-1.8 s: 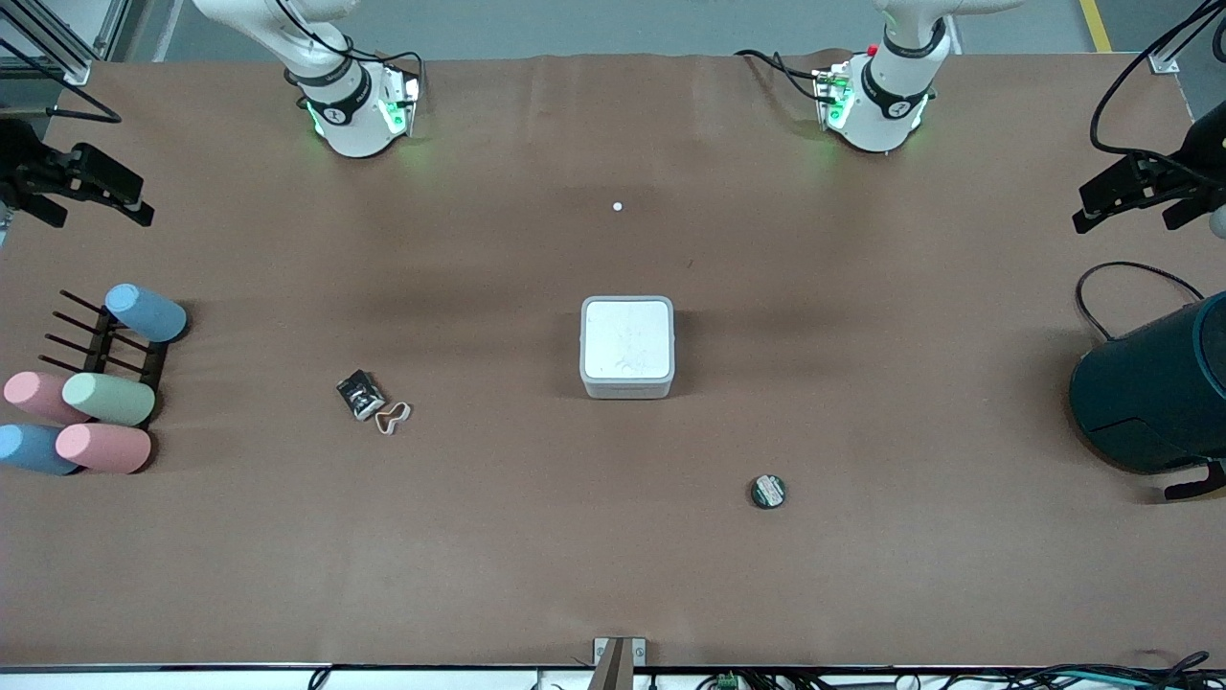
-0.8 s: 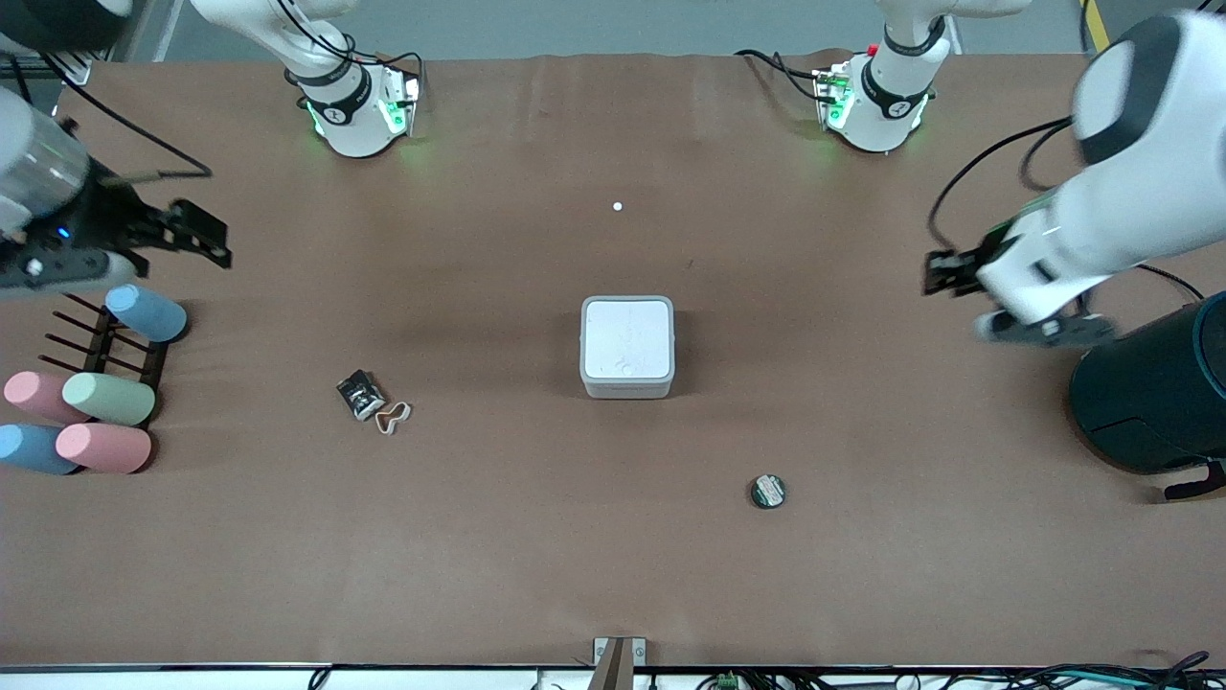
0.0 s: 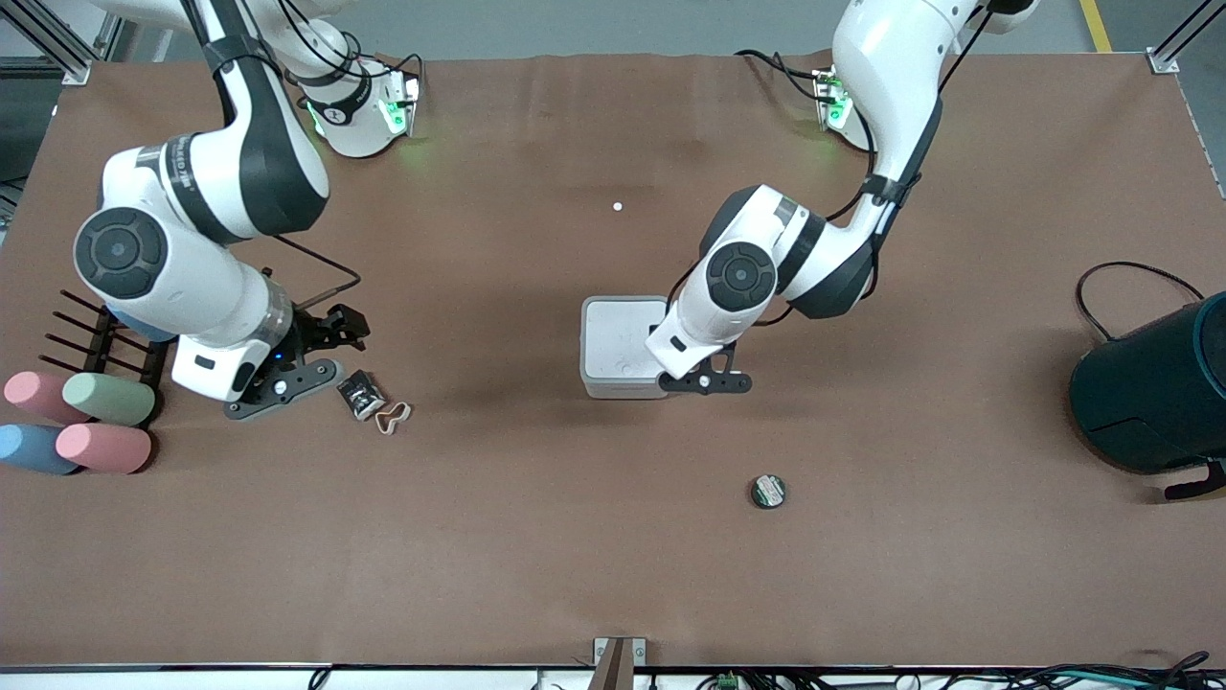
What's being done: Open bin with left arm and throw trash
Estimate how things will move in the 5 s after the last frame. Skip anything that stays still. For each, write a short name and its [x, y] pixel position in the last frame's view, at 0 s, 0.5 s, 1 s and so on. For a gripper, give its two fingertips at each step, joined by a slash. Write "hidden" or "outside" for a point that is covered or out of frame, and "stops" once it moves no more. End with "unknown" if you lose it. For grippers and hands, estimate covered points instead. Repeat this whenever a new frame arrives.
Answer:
pale curled strip: [393, 418] [393, 418] [393, 418] hidden hidden hidden hidden [488, 410] hidden hidden hidden
robot's left gripper: [682, 348]/[683, 348] [660, 361]/[661, 362] [633, 367]/[634, 367] [628, 372]/[630, 372] [654, 367]/[672, 366] [720, 363]/[776, 365] [758, 403]/[812, 404] [755, 438]/[807, 436] [759, 471]/[811, 468] [751, 484]/[802, 483] [754, 492]/[794, 492]
robot's right gripper: [298, 371]/[359, 345] [335, 412]/[386, 378] [356, 424]/[400, 394] [368, 433]/[410, 405] [374, 432]/[412, 404] [380, 428]/[405, 410] [391, 421]/[404, 412] [439, 417]/[453, 409] [528, 396]/[544, 392] [592, 355]/[608, 353] [617, 328]/[641, 326]

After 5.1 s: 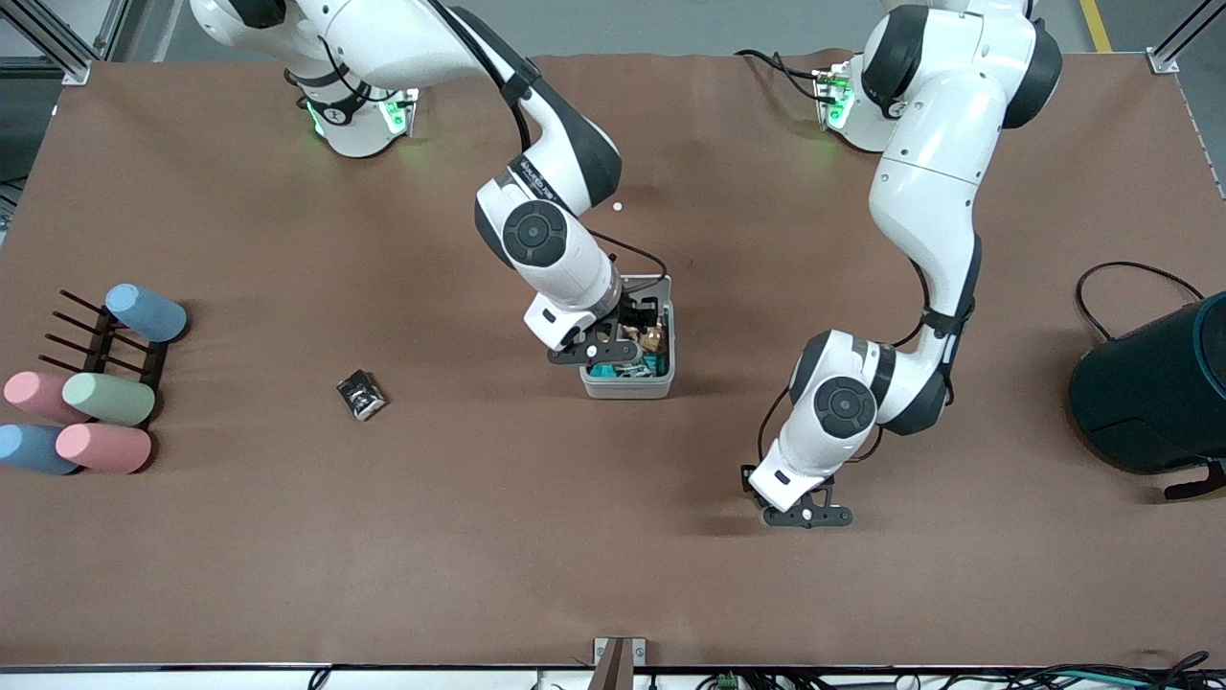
black crumpled packet: [360, 395] [360, 395] [360, 395] hidden hidden hidden hidden hidden hidden [468, 374] [561, 346]
robot's left gripper: [757, 493]/[789, 493] [757, 491]/[788, 491] [719, 444]/[752, 439] [614, 354]/[646, 345] [602, 358]/[633, 349] [582, 358]/[631, 340] [645, 376]/[702, 361] [811, 353]/[884, 341] [852, 276]/[929, 265] [933, 293]/[1010, 285] [1003, 292]/[1081, 284]
robot's right gripper: [613, 331]/[644, 328] [572, 361]/[621, 359] [465, 407]/[514, 393] [385, 428]/[430, 407] [339, 414]/[381, 389] [348, 408]/[388, 383] [357, 404]/[382, 389] [363, 403]/[377, 395] [384, 397]/[391, 393] [475, 381]/[483, 379] [565, 364]/[573, 365]

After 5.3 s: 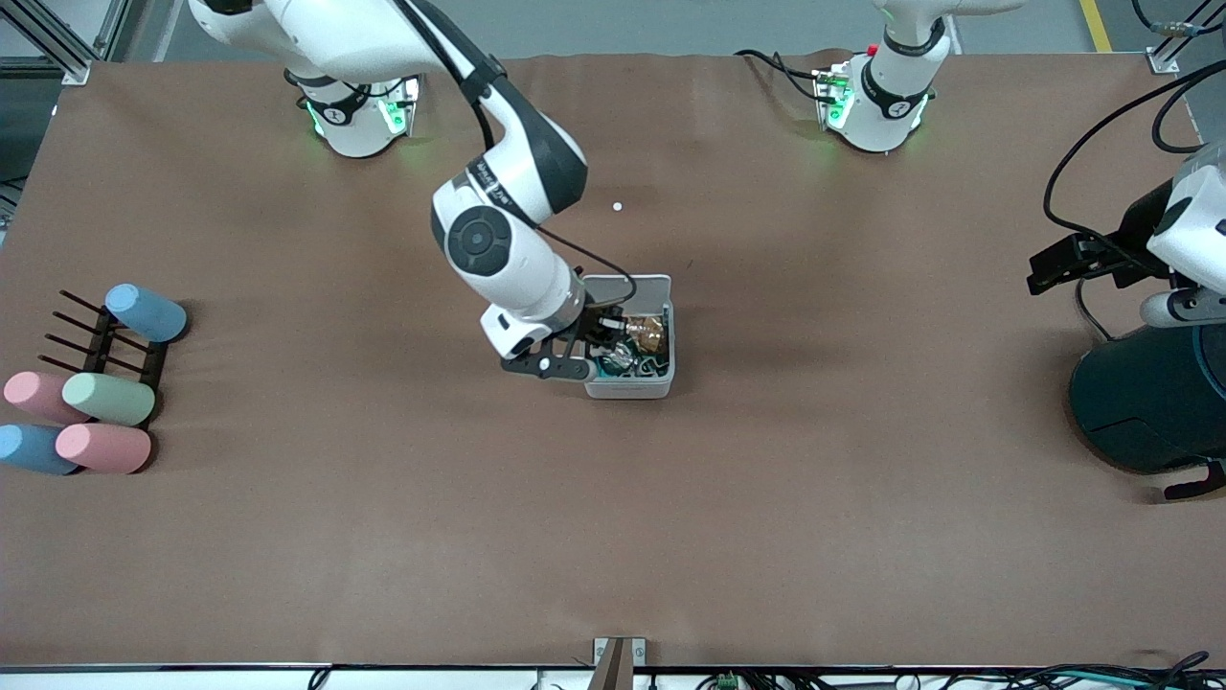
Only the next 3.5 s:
robot's left gripper: [1034, 288]/[1112, 281] [1056, 261]/[1137, 252] [1059, 216]/[1142, 205] [1057, 222]/[1140, 210] [1056, 221]/[1139, 210] [1052, 220]/[1134, 210] stops
robot's right gripper: [600, 342]/[607, 342] [608, 331]/[621, 332] [584, 337]/[626, 341] [511, 373]/[557, 373] [383, 394]/[445, 393] [225, 350]/[296, 352] [59, 283]/[138, 285] [35, 250]/[117, 253]

